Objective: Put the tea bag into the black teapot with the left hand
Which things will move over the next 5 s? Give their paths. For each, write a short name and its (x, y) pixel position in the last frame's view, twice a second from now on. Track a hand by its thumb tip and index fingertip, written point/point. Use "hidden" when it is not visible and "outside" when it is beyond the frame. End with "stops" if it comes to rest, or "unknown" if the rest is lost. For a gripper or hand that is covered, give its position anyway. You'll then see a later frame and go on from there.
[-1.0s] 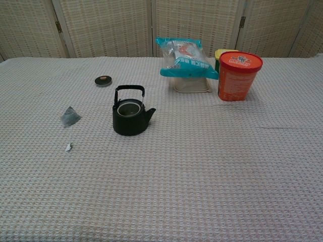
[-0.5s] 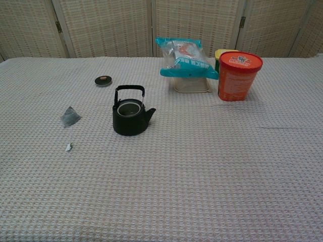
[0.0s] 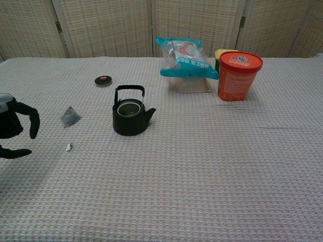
pyramid tea bag: (70, 117) (70, 117) (70, 117) (70, 117) (70, 117) (70, 117) (70, 117) (70, 116) (106, 129) (121, 107) (143, 110)
left robot hand: (31, 152)/(33, 138) (67, 145)/(77, 129) (68, 149)/(75, 135) (69, 151)/(73, 141) (71, 151)/(73, 145) (67, 147)/(66, 145) (60, 139)/(59, 137) (60, 101)/(59, 99) (86, 55)/(86, 53) (119, 41)/(119, 39) (131, 47)/(130, 45)

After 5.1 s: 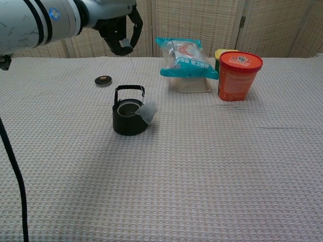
pyramid tea bag: (147, 111) (135, 105) (130, 109) (130, 109) (130, 109) (130, 110) (129, 110) (129, 111) (127, 115) stops
left robot hand: (132, 49)/(132, 47) (126, 42)/(126, 39) (116, 61)/(118, 55) (89, 94)/(111, 66) (83, 118)/(113, 86) (115, 111)/(139, 102) (121, 116)/(139, 108) (112, 116)/(132, 109) (112, 119)/(132, 109) (113, 93)/(135, 85) (6, 57)/(42, 28)

